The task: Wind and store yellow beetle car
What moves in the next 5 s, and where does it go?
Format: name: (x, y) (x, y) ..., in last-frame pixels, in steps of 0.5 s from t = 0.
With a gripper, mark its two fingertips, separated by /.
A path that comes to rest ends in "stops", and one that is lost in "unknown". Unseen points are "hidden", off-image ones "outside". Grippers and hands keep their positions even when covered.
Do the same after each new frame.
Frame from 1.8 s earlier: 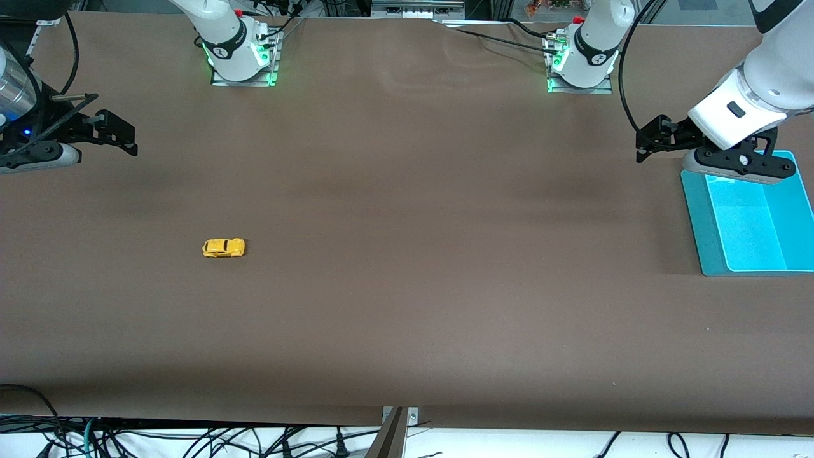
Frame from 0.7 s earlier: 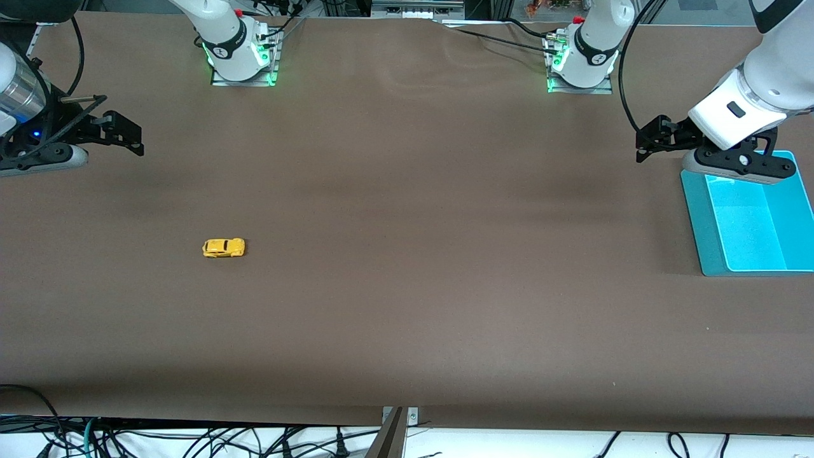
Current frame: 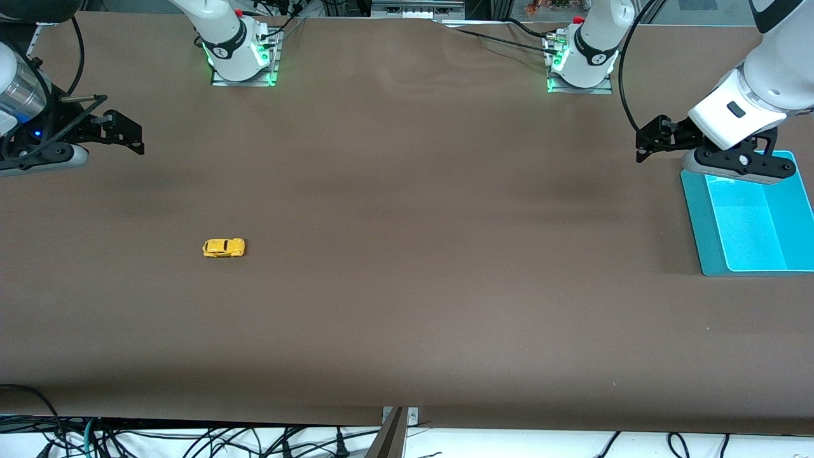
yellow beetle toy car: (224, 248) (224, 248) (224, 248) (224, 248) (224, 248) (224, 248) (225, 247) (229, 248) (257, 241) (265, 239) (239, 242)
robot's right gripper: (89, 157)/(140, 150) (92, 158)/(141, 150) (114, 176)/(160, 163) (165, 212)/(197, 188) (199, 237)/(218, 207) (210, 255)/(220, 224) (216, 257)/(225, 229) (220, 254)/(224, 240) (258, 249)/(260, 234) (260, 246)/(262, 232) (229, 250)/(231, 236)

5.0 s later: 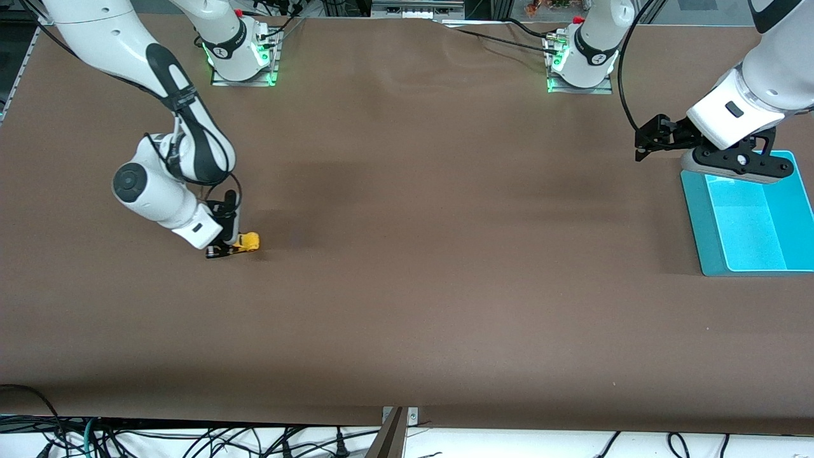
yellow beetle toy car: (240, 242) (222, 243) (203, 244) (226, 245) (331, 247) (486, 251) (591, 253) (632, 254) (673, 254) stops
robot's left gripper: (640, 156)/(690, 165) (640, 156)/(690, 165) (640, 156)/(690, 165) (640, 156)/(690, 165) (640, 156)/(691, 165) (640, 157)/(690, 165) (640, 157)/(691, 166) (649, 161)/(699, 168) (654, 168)/(701, 182) (685, 171)/(724, 197) (705, 192)/(726, 229)
robot's right gripper: (234, 250)/(235, 236) (189, 252)/(193, 238) (185, 251)/(188, 237) (183, 259)/(189, 229) (158, 257)/(169, 218) (106, 203)/(142, 170) (102, 172)/(148, 154) (93, 166)/(140, 154) (94, 164)/(140, 154) (93, 160)/(140, 152) (80, 152)/(130, 143)

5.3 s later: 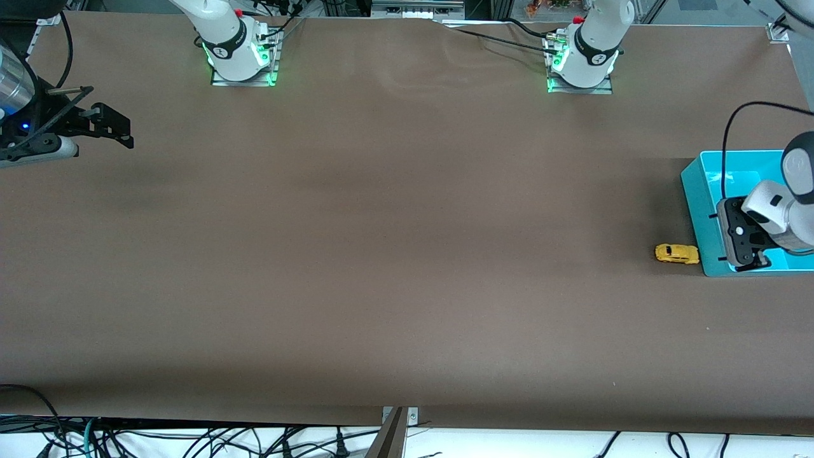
yellow beetle toy car: (677, 254) (677, 254) (677, 254) (678, 254) (678, 249) (694, 236) (747, 222) (744, 226) stops
robot's left gripper: (716, 218)/(725, 257) (702, 232)/(703, 267) (686, 236)/(689, 268) (673, 238)/(675, 266) (681, 246)/(682, 263) (684, 227)/(684, 246) (760, 206)/(760, 225) (745, 216)/(748, 240) (791, 202)/(802, 241) (732, 199)/(764, 232) (647, 210)/(689, 229)

